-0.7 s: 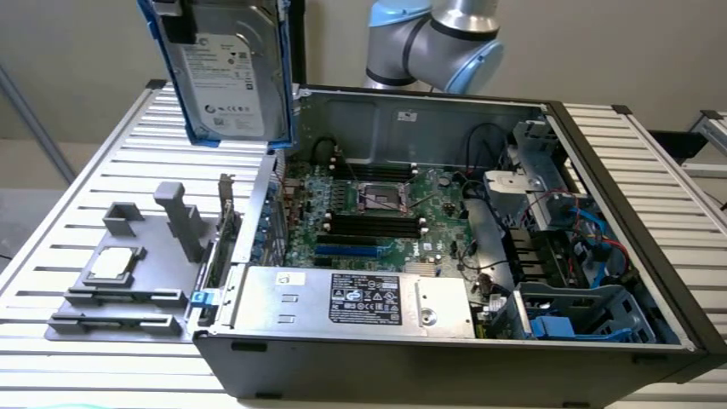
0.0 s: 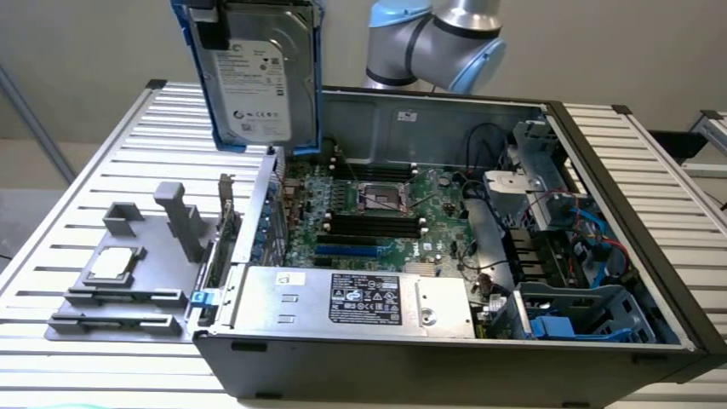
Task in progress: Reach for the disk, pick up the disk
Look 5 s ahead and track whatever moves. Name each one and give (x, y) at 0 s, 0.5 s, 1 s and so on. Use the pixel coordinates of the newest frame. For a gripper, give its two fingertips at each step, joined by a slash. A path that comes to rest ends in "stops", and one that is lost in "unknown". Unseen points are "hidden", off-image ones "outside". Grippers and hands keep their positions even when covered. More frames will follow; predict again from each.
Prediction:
hard disk in blue caddy: (258, 75) (281, 80) (305, 86) (331, 92) (354, 99) (379, 107) (406, 115) (434, 124) (463, 132) (493, 140) (525, 147)
gripper: (243, 39)/(239, 53) (268, 44)/(266, 58) (295, 50)/(293, 64) (320, 56)/(320, 72) (345, 64)/(346, 80) (371, 72)/(374, 88) (398, 80)/(403, 97) (427, 88)/(433, 106) (457, 97)/(465, 116) (489, 106)/(498, 125) (521, 114)/(532, 134)

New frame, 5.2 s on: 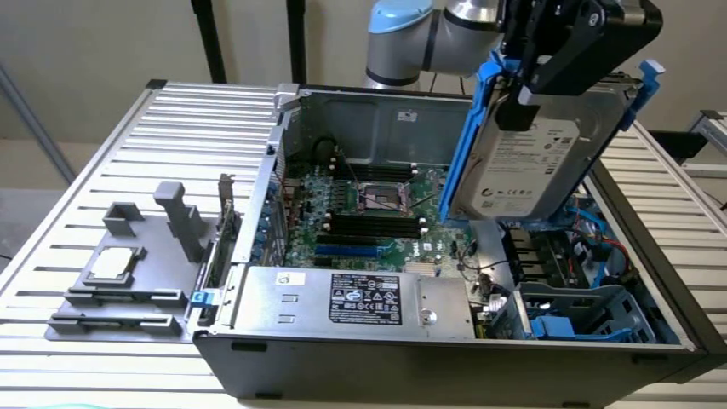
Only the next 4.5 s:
hard disk in blue caddy: (537, 150) (568, 157) (595, 165) (618, 173) (640, 183) (661, 193) (673, 205) (673, 212) (671, 216) (669, 218)
gripper: (533, 116)/(545, 137) (566, 124)/(579, 145) (594, 131)/(609, 153) (619, 139)/(636, 163) (646, 147)/(665, 171) (671, 157)/(692, 182) (687, 171)/(710, 197) (685, 178)/(707, 204) (681, 184)/(701, 210) (680, 185)/(700, 211)

